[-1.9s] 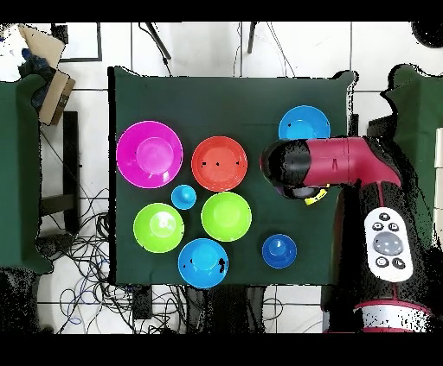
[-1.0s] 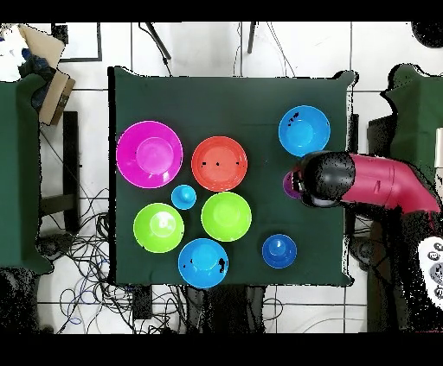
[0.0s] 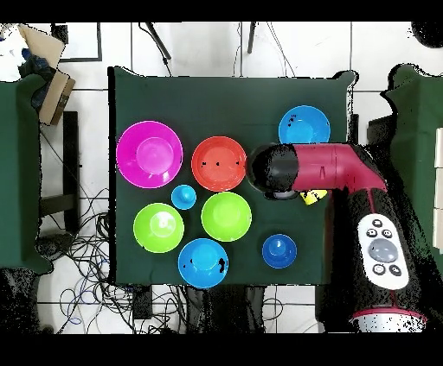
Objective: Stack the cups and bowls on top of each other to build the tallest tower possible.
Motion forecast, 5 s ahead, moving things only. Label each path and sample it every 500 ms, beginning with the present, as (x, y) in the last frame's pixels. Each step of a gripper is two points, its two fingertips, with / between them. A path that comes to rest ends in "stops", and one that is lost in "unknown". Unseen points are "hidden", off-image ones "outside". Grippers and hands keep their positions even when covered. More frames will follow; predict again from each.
gripper: (283, 173)/(283, 173) (276, 174)/(276, 174) (270, 176)/(270, 176) (269, 177)/(269, 177) (270, 174)/(270, 174) (272, 179)/(272, 179) stops

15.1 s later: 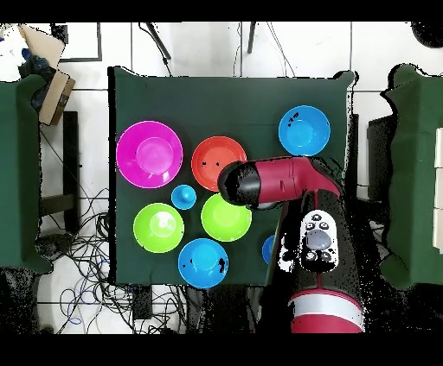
gripper: (274, 181)/(274, 181) (267, 183)/(281, 179) (267, 183)/(281, 178) (267, 183)/(281, 178) (267, 183)/(281, 178) (267, 183)/(281, 178) (267, 183)/(281, 179) (270, 184)/(284, 181) (271, 183)/(285, 181) (264, 186)/(278, 184) (262, 188)/(275, 186)

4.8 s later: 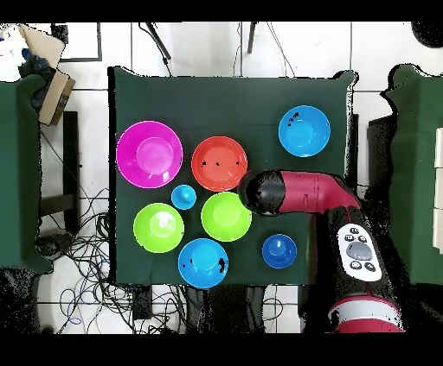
gripper: (262, 188)/(276, 186) (261, 188)/(274, 185) (258, 189)/(271, 185) (258, 203)/(271, 199) (268, 212)/(280, 207) (271, 214)/(283, 209) (268, 213)/(280, 208) (256, 214)/(267, 207) (244, 215)/(256, 209) (243, 224)/(255, 218) (244, 229)/(255, 224)

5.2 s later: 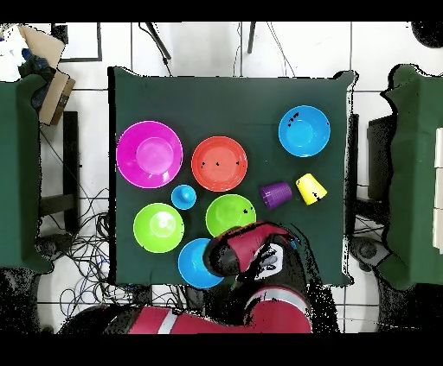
green bowl: (231, 219) (236, 226) (239, 229) (238, 229) (232, 224) (229, 222) stops
gripper: (245, 231)/(256, 226) (247, 236)/(258, 231) (248, 238)/(259, 233) (248, 237)/(259, 233) (249, 232)/(261, 227) (249, 224)/(262, 220) (247, 219)/(260, 216) (245, 214)/(257, 211) (244, 210)/(257, 207) (242, 209)/(255, 206) (235, 207)/(248, 204)

